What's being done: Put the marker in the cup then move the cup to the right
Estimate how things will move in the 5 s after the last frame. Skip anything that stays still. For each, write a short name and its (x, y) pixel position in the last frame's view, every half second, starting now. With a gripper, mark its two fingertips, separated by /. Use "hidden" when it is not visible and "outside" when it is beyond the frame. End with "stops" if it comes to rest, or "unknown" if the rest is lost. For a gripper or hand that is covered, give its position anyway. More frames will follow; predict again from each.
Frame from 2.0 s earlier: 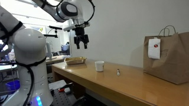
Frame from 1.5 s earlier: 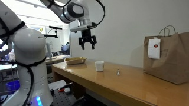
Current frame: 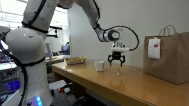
black and white marker: (118, 72) (118, 72) (118, 72) (117, 71) (114, 67) (104, 57) (100, 57) (98, 57) (100, 59) (100, 62) (100, 64)
gripper: (121, 67)/(111, 66) (123, 70)/(114, 69) (121, 72)/(114, 71) (119, 72)/(117, 72) (114, 67)/(113, 67) (105, 57)/(103, 57) (98, 56)/(97, 56) (99, 55)/(97, 55) (100, 57)/(99, 57) (101, 59)/(99, 59) (102, 59)/(97, 59)

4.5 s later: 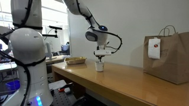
black and white marker: (100, 62) (100, 64) (100, 64) (100, 64) (100, 64) (100, 64) (100, 64) (103, 64) (111, 63) (120, 62) (124, 65)
white cup with yellow print: (100, 66) (100, 66) (100, 66) (100, 66) (100, 66) (100, 66) (100, 66) (102, 66) (110, 65) (119, 63) (124, 67)
gripper: (101, 59)/(99, 59) (102, 58)/(97, 59) (99, 61)/(91, 61) (100, 59)/(92, 60) (97, 59)/(89, 60) (99, 61)/(92, 62) (101, 65)/(95, 66) (100, 66)/(99, 66) (106, 64)/(105, 64) (115, 63)/(114, 63) (120, 66)/(119, 65)

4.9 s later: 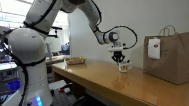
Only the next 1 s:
gripper: (120, 65)/(119, 65) (118, 66)/(117, 66) (119, 64)/(115, 63)

